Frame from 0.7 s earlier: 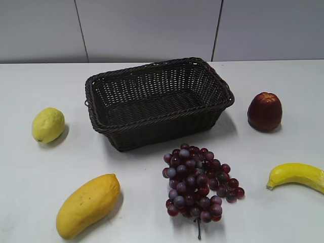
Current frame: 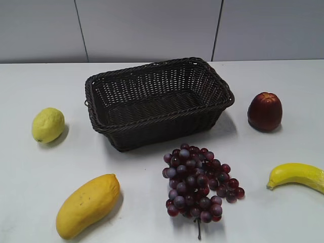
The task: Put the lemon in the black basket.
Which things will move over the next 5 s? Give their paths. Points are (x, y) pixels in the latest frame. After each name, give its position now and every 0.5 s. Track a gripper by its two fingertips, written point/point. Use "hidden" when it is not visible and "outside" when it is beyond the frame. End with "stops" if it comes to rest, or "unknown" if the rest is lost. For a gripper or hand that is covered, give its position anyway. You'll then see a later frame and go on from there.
yellow lemon: (48, 125) (48, 125) (48, 125) (48, 125) (48, 125) (48, 125) (42, 97) (82, 24) (124, 66) (150, 113) (151, 113)
robot's left gripper: outside outside outside outside/(22, 104) (28, 112)/(55, 120) (40, 129)/(62, 137) (34, 104)/(56, 110) (67, 24)/(92, 30) (135, 80)/(156, 88) (135, 90)/(160, 101) outside

